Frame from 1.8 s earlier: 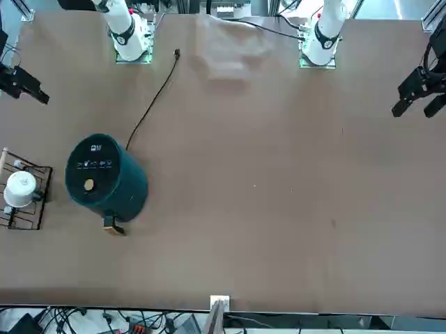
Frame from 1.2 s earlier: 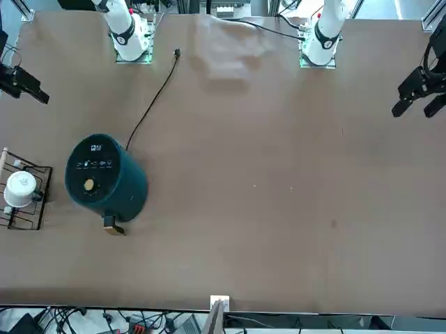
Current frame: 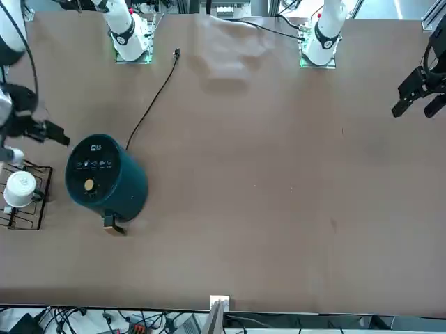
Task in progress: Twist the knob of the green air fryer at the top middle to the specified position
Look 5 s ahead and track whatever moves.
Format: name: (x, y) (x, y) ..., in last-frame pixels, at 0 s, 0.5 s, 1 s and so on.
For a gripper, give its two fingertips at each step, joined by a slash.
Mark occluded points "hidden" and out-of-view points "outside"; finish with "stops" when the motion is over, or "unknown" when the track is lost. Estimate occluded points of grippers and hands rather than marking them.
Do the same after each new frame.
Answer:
left gripper: (70, 140)/(67, 145) (84, 157)/(80, 166) (92, 166)/(82, 176) (96, 173)/(84, 183) (96, 177)/(86, 186) (95, 180)/(87, 188) (94, 181)/(87, 188) stops

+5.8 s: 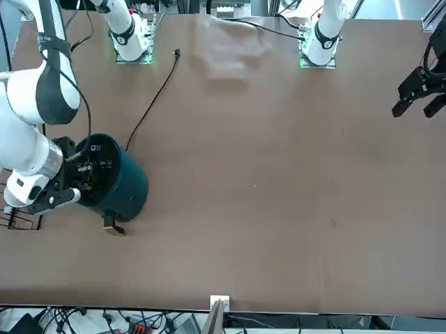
left gripper: (92, 183)/(89, 189) (90, 182)/(90, 189) (88, 182)/(90, 189) (86, 182)/(88, 189) (84, 182)/(87, 189) (83, 182)/(86, 189) (81, 182)/(85, 189) (78, 180)/(83, 193) (76, 177)/(80, 197) (72, 176)/(75, 197) (67, 176)/(68, 197)

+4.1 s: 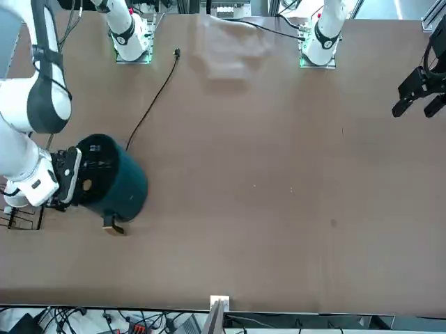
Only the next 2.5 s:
left gripper: (75, 177)/(79, 198) (70, 176)/(73, 197) (66, 175)/(67, 197) (65, 161)/(65, 177) (65, 148)/(64, 158) (65, 134)/(62, 138)

